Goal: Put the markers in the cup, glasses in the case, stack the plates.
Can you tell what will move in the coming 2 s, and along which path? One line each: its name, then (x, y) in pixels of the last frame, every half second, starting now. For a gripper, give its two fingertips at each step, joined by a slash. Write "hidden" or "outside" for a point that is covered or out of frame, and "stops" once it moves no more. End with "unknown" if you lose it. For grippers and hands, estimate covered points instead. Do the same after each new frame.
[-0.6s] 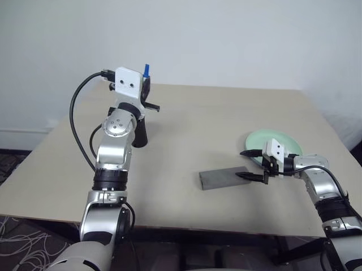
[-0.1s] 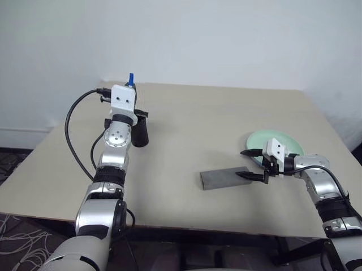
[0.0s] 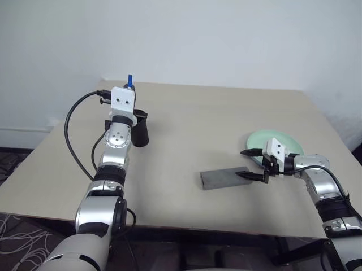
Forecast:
marker with blue cap: (129, 96) hidden hidden hidden (138, 126)
left gripper: (126, 85)/(133, 85) (130, 77)/(143, 80) (135, 69)/(153, 75) (154, 89)/(172, 98) (177, 133)/(189, 143)
right gripper: (240, 153)/(235, 173) (240, 152)/(236, 171) (241, 150)/(236, 170) (248, 148)/(241, 167) (265, 147)/(255, 163)

